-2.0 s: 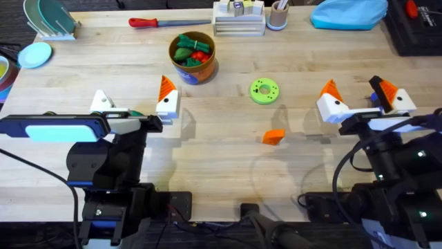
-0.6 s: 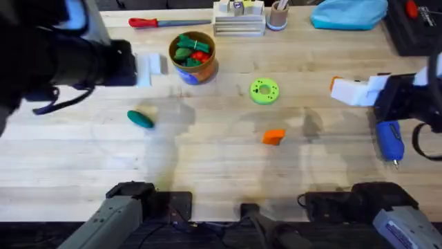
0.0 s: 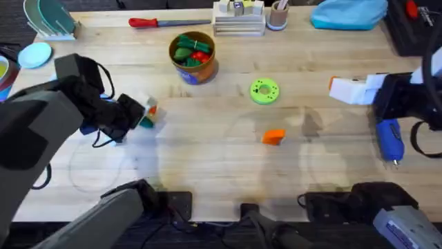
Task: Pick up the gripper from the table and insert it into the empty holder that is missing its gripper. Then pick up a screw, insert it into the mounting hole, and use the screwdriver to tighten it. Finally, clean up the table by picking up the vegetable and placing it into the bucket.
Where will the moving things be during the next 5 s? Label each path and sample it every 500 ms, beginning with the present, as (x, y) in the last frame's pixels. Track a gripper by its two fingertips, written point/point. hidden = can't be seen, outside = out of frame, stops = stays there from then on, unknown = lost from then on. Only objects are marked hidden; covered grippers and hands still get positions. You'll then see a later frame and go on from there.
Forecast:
left gripper: (140, 101)/(155, 111) (146, 95)/(159, 105) (202, 55)/(221, 59) (191, 30)/(242, 36) (173, 28)/(248, 50) (179, 62)/(249, 102) (184, 76)/(248, 114) (189, 89)/(246, 126) (191, 95)/(246, 131) stops
right gripper: (329, 86)/(333, 78) (329, 84)/(334, 75) (329, 84)/(334, 75) (329, 84)/(334, 75) (329, 84)/(334, 75) (329, 84)/(334, 75) (329, 84)/(334, 75) (329, 84)/(334, 75) (318, 97)/(326, 84) (300, 119)/(314, 98) (282, 140)/(302, 111)

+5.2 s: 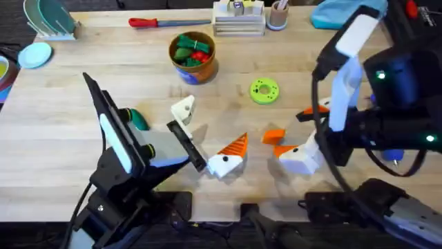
orange gripper finger: (274, 137) (274, 137) (274, 137) (273, 137) (279, 91) (264, 72) (233, 92) (208, 107) (207, 107) (200, 108) (200, 108)
left gripper: (193, 96)/(247, 132) (193, 96)/(247, 133) (193, 96)/(247, 133) (193, 96)/(247, 133) (193, 96)/(247, 133) (193, 96)/(247, 133) (192, 96)/(247, 133) (192, 96)/(248, 133) (198, 97)/(248, 135) (216, 100)/(248, 134) (218, 100)/(248, 133)
right gripper: (274, 149)/(297, 117) (269, 148)/(285, 117) (270, 144)/(279, 124) (271, 140)/(277, 129) (279, 92)/(284, 84) (265, 72)/(269, 72) (236, 87)/(240, 93) (214, 99)/(219, 106) (212, 98)/(217, 105) (202, 98)/(208, 106) (200, 97)/(207, 106)

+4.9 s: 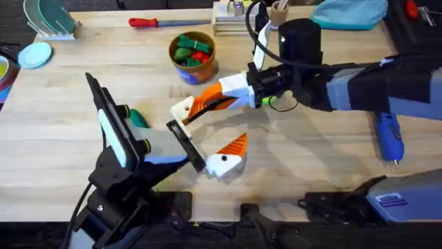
orange gripper finger: (200, 108) (204, 111) (207, 113) (207, 113) (204, 111) (198, 108) (197, 108) (197, 109) (196, 109) (195, 109) (192, 107)
left gripper: (218, 100)/(247, 132) (225, 106)/(251, 140) (229, 109)/(253, 145) (229, 109)/(253, 145) (226, 106)/(250, 140) (218, 100)/(246, 130) (217, 101)/(245, 128) (217, 101)/(244, 127) (216, 101)/(244, 126) (215, 100)/(243, 124) (210, 100)/(241, 121)
right gripper: (201, 98)/(207, 106) (200, 96)/(210, 104) (209, 78)/(217, 89) (222, 49)/(226, 66) (227, 41)/(231, 61) (220, 64)/(229, 82) (208, 83)/(218, 94) (204, 94)/(210, 101) (205, 95)/(211, 101) (204, 95)/(210, 101) (200, 93)/(205, 100)

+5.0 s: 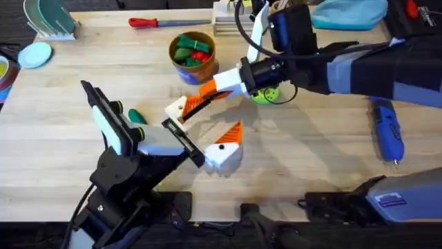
orange gripper finger: (192, 107) (193, 108) (193, 108) (196, 108) (198, 110) (199, 110) (199, 110) (199, 110) (202, 111) (207, 115) (211, 117)
left gripper: (210, 100)/(241, 121) (212, 100)/(242, 122) (213, 100)/(242, 122) (215, 101)/(244, 125) (218, 103)/(246, 129) (218, 103)/(246, 129) (218, 103)/(246, 129) (219, 103)/(246, 130) (221, 105)/(248, 133) (228, 111)/(252, 145) (233, 114)/(255, 152)
right gripper: (200, 93)/(205, 100) (198, 93)/(205, 100) (198, 80)/(211, 90) (222, 64)/(234, 73) (246, 81)/(254, 82) (252, 93)/(260, 90) (253, 93)/(258, 90) (253, 92)/(257, 89) (254, 83)/(258, 81) (231, 85)/(235, 84) (212, 94)/(216, 93)

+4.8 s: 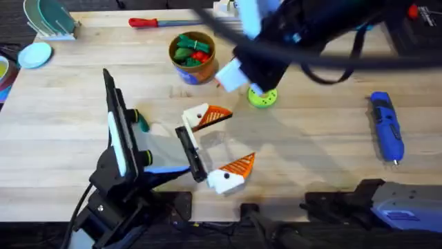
orange gripper finger: (211, 117) (211, 117) (211, 117) (210, 117) (210, 118) (210, 118) (211, 117) (211, 117) (213, 119) (222, 131) (224, 133)
small black screw: hidden hidden hidden hidden hidden hidden (200, 116) (200, 116) (201, 118) (207, 133) (209, 136)
left gripper: (233, 114)/(255, 152) (233, 114)/(255, 152) (233, 114)/(255, 152) (232, 114)/(255, 151) (232, 114)/(254, 151) (232, 114)/(254, 151) (233, 115)/(255, 152) (233, 115)/(255, 152) (234, 117)/(253, 150) (242, 130)/(245, 137) (243, 132)/(244, 134)
right gripper: (217, 86)/(222, 85) (204, 106)/(208, 105) (198, 115)/(203, 113) (198, 116)/(203, 114) (196, 120)/(204, 114) (208, 113)/(224, 92) (256, 99)/(282, 67) (296, 131)/(325, 100) (295, 167)/(311, 126) (295, 169)/(310, 128) (315, 124)/(333, 111)

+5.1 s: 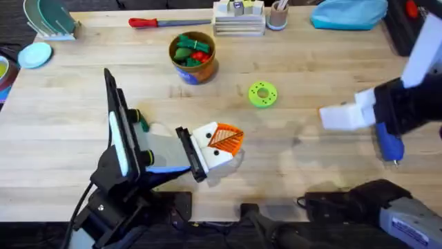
blue electric screwdriver: (387, 128) (387, 128) (387, 128) (387, 128) (385, 127) (381, 111) (385, 64) (375, 19) (269, 44) (218, 59) (216, 61)
right gripper: (320, 112)/(338, 107) (378, 98)/(394, 90) (369, 108)/(391, 99) (361, 115)/(387, 106) (364, 115)/(383, 111) (366, 99)/(383, 96) (365, 77)/(382, 75) outside (269, 12)/(285, 6) (202, 49)/(216, 30) (200, 61)/(213, 37)

